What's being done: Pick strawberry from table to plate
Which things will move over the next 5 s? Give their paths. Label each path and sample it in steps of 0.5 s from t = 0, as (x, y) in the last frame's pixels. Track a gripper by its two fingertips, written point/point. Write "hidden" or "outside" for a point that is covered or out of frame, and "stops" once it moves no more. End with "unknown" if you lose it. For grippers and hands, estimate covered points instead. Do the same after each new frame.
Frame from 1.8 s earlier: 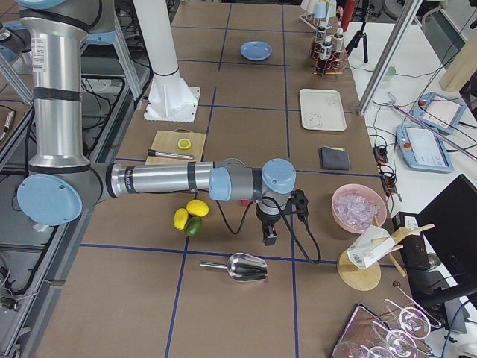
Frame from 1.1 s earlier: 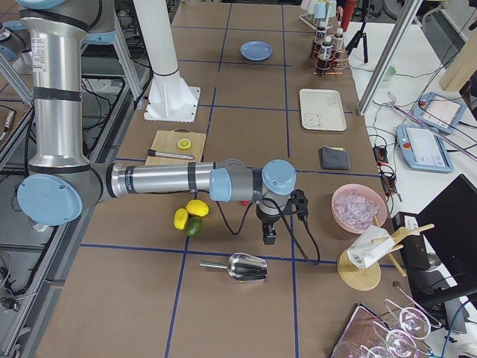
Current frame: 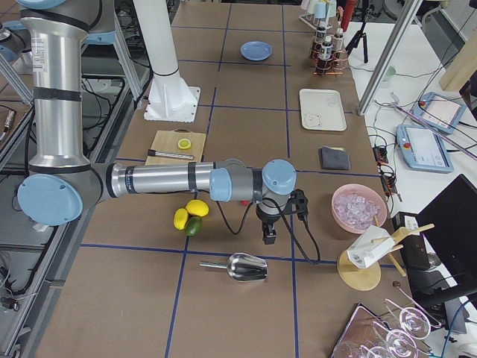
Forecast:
blue plate: (256, 51) (256, 51) (256, 51) (256, 51) (257, 52) (259, 54) (260, 66) (257, 77) (252, 89) (248, 100) (247, 105)
robot's left gripper: outside/(269, 3) (269, 23)/(264, 28) (262, 37)/(258, 42) (260, 41)/(256, 45) (259, 43)/(257, 46) (261, 45)/(261, 45) (261, 55)/(261, 56) (249, 83)/(249, 83) (247, 93)/(247, 93) stops
robot's right gripper: (262, 214)/(266, 239) (261, 210)/(265, 235) (260, 206)/(263, 231) (258, 207)/(261, 232) (258, 206)/(261, 232) (258, 206)/(261, 231) (259, 202)/(261, 227) (259, 201)/(263, 226) stops

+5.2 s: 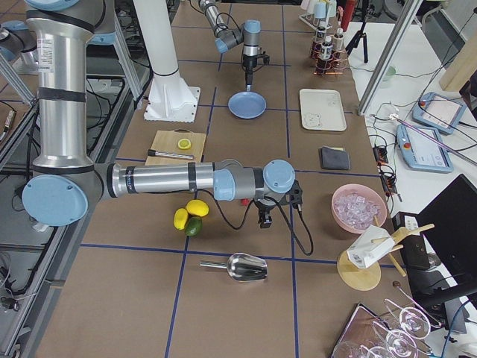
red strawberry: (244, 202) (244, 202) (244, 202) (244, 202) (245, 201) (247, 198) hidden hidden hidden hidden (246, 106)
robot's left gripper: (247, 88)/(248, 91) (249, 77)/(250, 80) (250, 76)/(251, 79) (251, 76)/(251, 78) (251, 76)/(251, 78) (251, 76)/(251, 78) (251, 74)/(252, 76) (255, 69)/(255, 71) stops
robot's right gripper: (257, 197)/(261, 221) (260, 193)/(260, 213) (252, 190)/(251, 209) (247, 192)/(246, 210) (246, 195)/(245, 211) (247, 199)/(247, 205) (251, 161)/(250, 167) (252, 112)/(250, 117) (253, 94)/(250, 98) (251, 100)/(249, 104) (248, 104)/(246, 108)

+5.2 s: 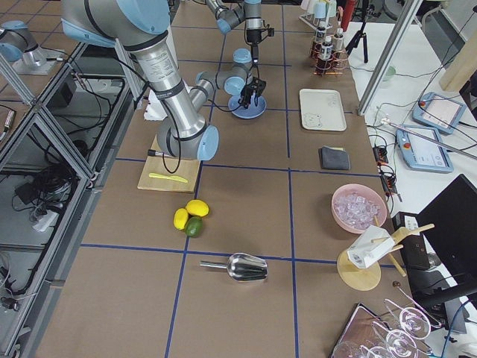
robot's left gripper: (255, 66)/(256, 68) (255, 66)/(256, 68) (255, 66)/(256, 68) (256, 64)/(256, 66) (261, 50)/(260, 53) (270, 23)/(266, 28) (274, 0)/(268, 7) outside outside/(264, 2) stops
robot's right gripper: (248, 105)/(246, 109) (248, 105)/(246, 109) (249, 106)/(245, 111) (253, 97)/(245, 109) (257, 111)/(250, 124) (263, 143)/(258, 160) (265, 182)/(265, 203) (261, 206)/(265, 229) (258, 207)/(262, 231) (258, 210)/(262, 234) (258, 214)/(263, 238)

